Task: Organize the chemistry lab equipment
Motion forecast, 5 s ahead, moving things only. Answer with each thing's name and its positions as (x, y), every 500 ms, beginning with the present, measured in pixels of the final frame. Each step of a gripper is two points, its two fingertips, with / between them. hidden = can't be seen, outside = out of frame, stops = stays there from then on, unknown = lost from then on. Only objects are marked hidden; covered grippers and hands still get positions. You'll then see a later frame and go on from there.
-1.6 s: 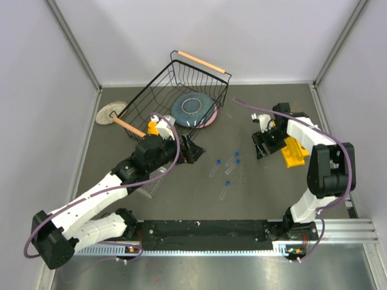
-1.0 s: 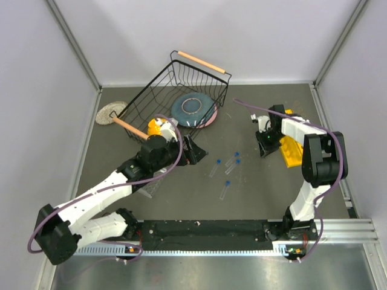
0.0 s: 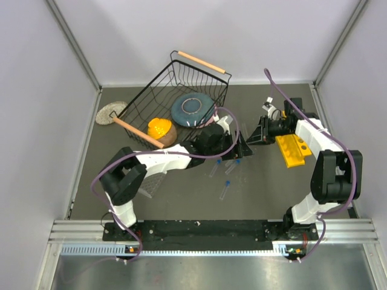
clear glass test tube: (247, 140) (243, 144) (240, 148) (242, 153) (242, 156) (247, 156) (289, 146) (306, 140) (314, 137) (313, 138) (308, 141)
robot's left gripper: (241, 155)/(253, 153) (248, 156)/(250, 155) (238, 167)/(240, 168) (238, 169)/(240, 170) (237, 173)/(239, 174) (229, 165)/(240, 173) (207, 149)/(221, 157) (196, 152)/(211, 159) stops
robot's right gripper: (246, 143)/(247, 143) (245, 143)/(246, 144) (245, 138)/(251, 139) (246, 140)/(252, 142) (247, 144)/(248, 145) (252, 143)/(253, 143) (298, 133)/(299, 133) (326, 124)/(328, 124) (323, 126)/(324, 126) (321, 129)/(322, 128) (314, 138)/(315, 138)

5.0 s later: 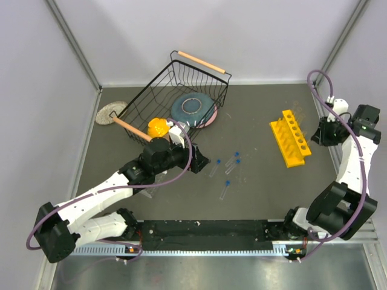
clear glass test tube: (308, 141) (305, 143) (301, 144) (299, 144) (299, 144) hidden hidden hidden hidden hidden hidden
blue-capped test tube: (215, 168) (215, 168) (215, 168) (215, 168) (215, 168) (215, 168) (215, 168) (215, 168) hidden hidden (226, 156)
robot's left gripper: (195, 153)/(210, 160) (195, 153)/(210, 160) (195, 153)/(209, 159) (194, 153)/(209, 160) (194, 154)/(209, 160) (215, 157)/(227, 163) (210, 172)/(217, 175) (210, 173)/(213, 174) (211, 175)/(212, 175) (226, 163)/(228, 164) (223, 164)/(224, 164)
robot's right gripper: (314, 139)/(315, 138) (307, 139)/(309, 139) (301, 140)/(303, 140) (298, 144)/(300, 143) (296, 140)/(311, 135) (271, 139)/(285, 127) (252, 159)/(260, 153) (251, 160)/(259, 154) (248, 160)/(254, 155) (230, 149)/(235, 147) (223, 148)/(224, 148)

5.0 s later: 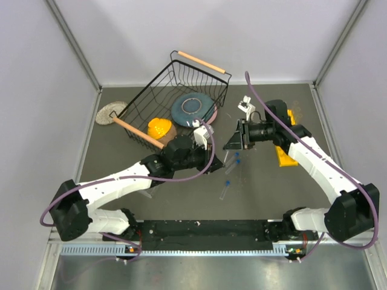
blue-capped test tube: (226, 156) (225, 156) (220, 167) hidden hidden hidden hidden (145, 187) (145, 187) hidden (145, 187)
robot's left gripper: (223, 164)/(224, 164) (212, 161)/(222, 167) (161, 136)/(180, 138) (136, 125)/(158, 123) (119, 133)/(142, 132) (116, 138)/(140, 137) (117, 138)/(141, 138) (117, 138)/(141, 138) (118, 139)/(142, 139) (118, 136)/(142, 136) (124, 134)/(147, 135)
robot's right gripper: (223, 148)/(224, 148) (220, 148)/(221, 148) (217, 159)/(217, 159) (169, 185)/(169, 184) (137, 180)/(137, 180) (138, 184)/(138, 184) (137, 183)/(137, 183) (137, 182)/(137, 182) (138, 185)/(139, 181) (134, 192)/(135, 179) (178, 210)/(171, 193)

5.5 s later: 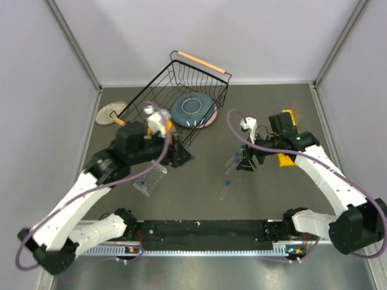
blue-capped test tube: (225, 190) (225, 190) (223, 190) (219, 191) (214, 191) (218, 180) (216, 179) (206, 179) (197, 178) (178, 182) hidden
robot's left gripper: (180, 152)/(193, 156) (215, 183)/(226, 188) (223, 190)/(230, 193) (222, 189)/(223, 190) (213, 192)/(213, 192) (217, 181)/(217, 181) (216, 179)/(216, 179) (205, 170)/(217, 178) (149, 132)/(169, 136) (116, 126)/(140, 123) (103, 133)/(129, 130)
robot's right gripper: (236, 167)/(241, 156) (248, 154)/(255, 149) (247, 155)/(254, 150) (248, 154)/(255, 150) (246, 156)/(252, 150) (227, 168)/(230, 165) (219, 170)/(220, 169) (215, 164)/(215, 164) (209, 158)/(209, 157) (176, 183)/(176, 183) (144, 182)/(144, 181)

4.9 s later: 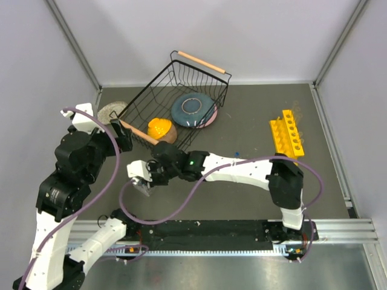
blue-capped test tube: (232, 159) (232, 159) (232, 159) (232, 159) hidden (232, 159) (232, 159) (232, 159) (232, 159) (230, 158) (220, 162)
robot's left gripper: (104, 133)/(129, 129) (102, 138)/(127, 134) (103, 140)/(128, 136) (103, 140)/(128, 137) (106, 140)/(131, 138) (142, 142)/(161, 144) (206, 153)/(217, 157) (225, 156)/(232, 160) (226, 158)/(232, 161) (226, 158)/(226, 158) (217, 166)/(217, 166)
robot's right gripper: (146, 183)/(145, 182) (145, 182)/(145, 181) (143, 181)/(143, 180) (145, 185)/(145, 181) (148, 191)/(146, 179) (212, 179)/(211, 168) (250, 144)/(255, 140) (254, 140)/(259, 138) (255, 140)/(261, 138) (256, 141)/(262, 139) (251, 146)/(256, 142)

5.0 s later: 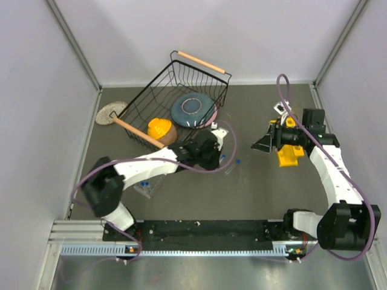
blue-capped test tube: (220, 163) (223, 166) (220, 166) (214, 166) (204, 171) hidden hidden hidden hidden hidden hidden
robot's left gripper: (217, 166)/(217, 166) (222, 168)/(222, 168) (220, 167)/(220, 167) (214, 166)/(216, 168) (149, 143)/(169, 147) (110, 148)/(136, 144) (98, 157)/(124, 152) (97, 159)/(123, 153) (98, 160)/(123, 154) (99, 160)/(125, 154) (101, 160)/(126, 154)
robot's right gripper: (250, 146)/(255, 142) (229, 158)/(231, 150) (220, 159)/(221, 157) (218, 159)/(218, 159) (204, 167)/(204, 166) (158, 185)/(158, 184) (148, 185)/(148, 185) (147, 187)/(147, 187) (147, 188)/(146, 187) stops

